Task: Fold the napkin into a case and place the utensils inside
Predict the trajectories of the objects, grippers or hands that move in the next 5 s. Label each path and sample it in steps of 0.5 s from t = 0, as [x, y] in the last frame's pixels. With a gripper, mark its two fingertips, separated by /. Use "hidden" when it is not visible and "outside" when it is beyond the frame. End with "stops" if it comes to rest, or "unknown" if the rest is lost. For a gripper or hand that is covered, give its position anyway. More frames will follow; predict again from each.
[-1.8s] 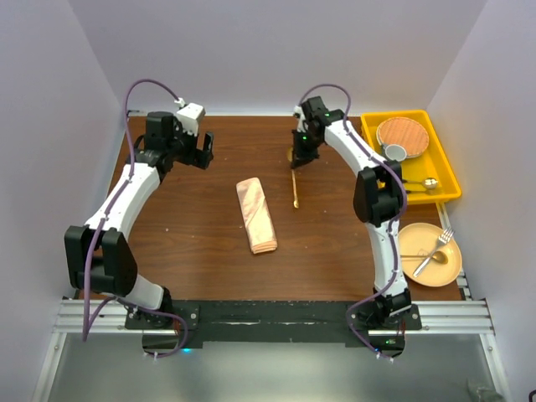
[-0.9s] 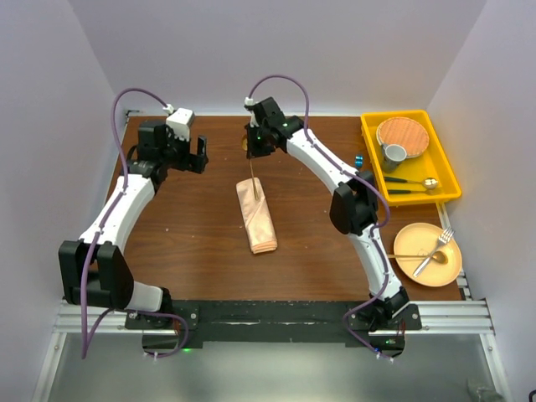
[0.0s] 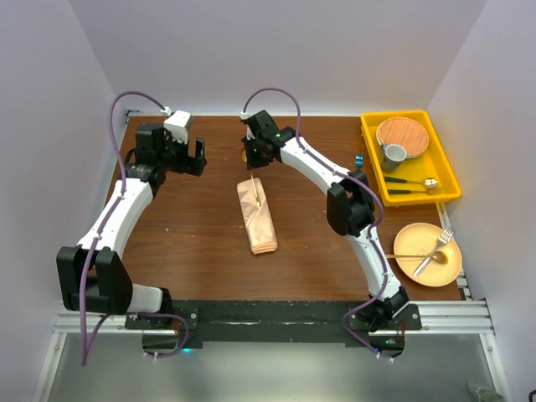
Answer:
gold spoon: [251, 176] [254, 184] [258, 192] [264, 199] [268, 207] [271, 213] stops
folded peach napkin: [257, 216] [261, 221] [263, 224] stops
robot's left gripper: [178, 154]/[205, 162] [177, 159]/[204, 166] [177, 163]/[204, 170] [177, 163]/[204, 170] [176, 163]/[204, 170] [177, 165]/[204, 171] [177, 168]/[204, 174] [177, 168]/[204, 174] [181, 169]/[207, 176] [183, 164]/[209, 171] [184, 162]/[210, 169]
robot's right gripper: [250, 168]/[250, 168] [254, 181]/[254, 181] [259, 181]/[259, 181] [264, 192]/[264, 192] [267, 200]/[267, 200] [269, 203]/[269, 203] [267, 209]/[274, 209] [274, 197]/[285, 197] [350, 158]/[362, 158] [359, 162]/[368, 162] [358, 170]/[366, 170]

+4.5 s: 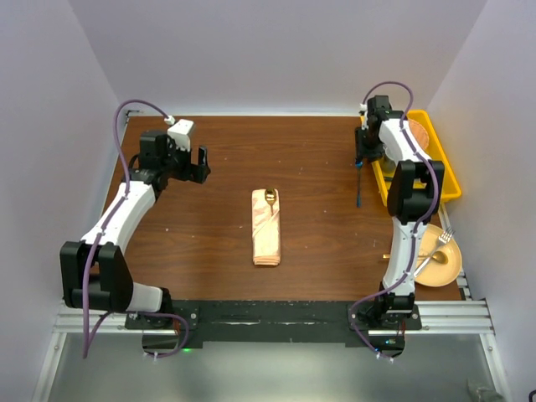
blue fork: [358, 180] [358, 180] [356, 179] [327, 184] [296, 188] [266, 192] [259, 193] [260, 197] [262, 205] [262, 213] [262, 217]
robot's left gripper: [183, 164]/[209, 170] [185, 162]/[210, 169] [185, 162]/[210, 169] [186, 163]/[211, 169] [183, 169]/[209, 175] [183, 175]/[209, 180] [182, 178]/[208, 184] [181, 182]/[208, 188] [181, 185]/[207, 192] [180, 187]/[206, 194] [180, 189]/[206, 196]
robot's right gripper: [359, 162]/[368, 162] [358, 170]/[366, 170] [355, 169]/[355, 169] [293, 143]/[293, 143] [264, 168]/[264, 168] [263, 176]/[263, 176] [257, 175]/[257, 175] [259, 185]/[259, 185] [262, 195]/[262, 195] [262, 205]/[262, 205] [260, 211]/[260, 211]

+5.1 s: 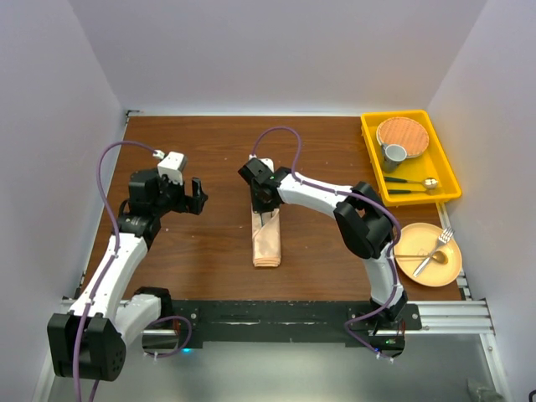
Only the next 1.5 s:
robot's left gripper: [179, 189]/[206, 196] [179, 190]/[206, 197] [182, 168]/[208, 178] [198, 158]/[222, 170]
robot's right gripper: [261, 211]/[261, 211] [259, 213]/[265, 212] [246, 146]/[276, 138] [326, 160]/[355, 154]

